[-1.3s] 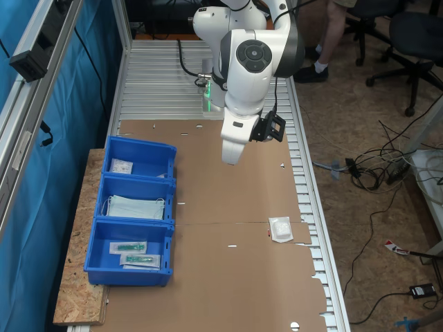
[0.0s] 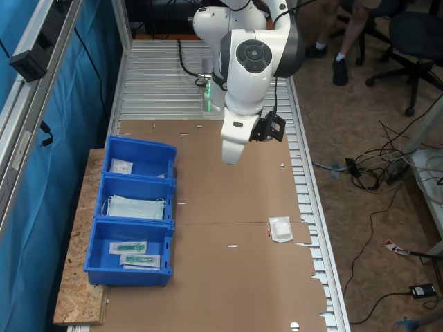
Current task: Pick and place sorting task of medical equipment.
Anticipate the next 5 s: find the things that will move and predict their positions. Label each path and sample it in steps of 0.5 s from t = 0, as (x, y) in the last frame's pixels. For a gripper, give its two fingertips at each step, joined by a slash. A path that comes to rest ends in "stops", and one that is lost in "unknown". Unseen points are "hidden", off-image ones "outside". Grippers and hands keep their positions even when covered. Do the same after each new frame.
gripper: (230, 164)/(237, 141) (230, 164)/(237, 141) (230, 164)/(237, 141) (230, 164)/(237, 141) (236, 165)/(241, 141) (245, 178)/(249, 153) (250, 191)/(253, 167) (263, 203)/(263, 179) (271, 215)/(271, 192) (275, 220)/(273, 198) (279, 227)/(278, 205)

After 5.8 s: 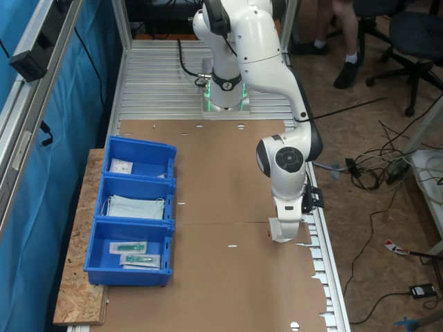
white sealed medical packet: (280, 230) (280, 230) (280, 230) (280, 230) (280, 230) (280, 230) (281, 230) (281, 230) (279, 229) (264, 221) (228, 199)
gripper: (287, 235)/(284, 213) (286, 238)/(284, 216) (284, 240)/(282, 218) (283, 240)/(282, 218) (282, 241)/(281, 219) (282, 241)/(281, 219) (282, 237)/(281, 222) (282, 232)/(282, 228) (280, 232)/(280, 229) (265, 224)/(266, 221) (226, 202)/(227, 198)

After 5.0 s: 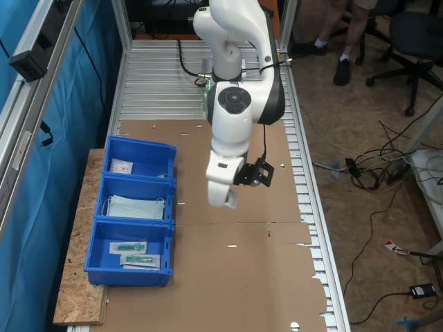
white sealed medical packet: (228, 199) (197, 178) (167, 158) (158, 151) (156, 151) (154, 153) (155, 159) (156, 169) stops
gripper: (226, 202)/(227, 198) (177, 173)/(180, 171) (155, 151)/(159, 149) (156, 143)/(160, 142) (154, 142)/(158, 142) (151, 143)/(155, 143) (150, 144)/(154, 143) (143, 145)/(161, 144) (139, 145)/(165, 144) (149, 144)/(176, 142) (181, 144)/(208, 137)

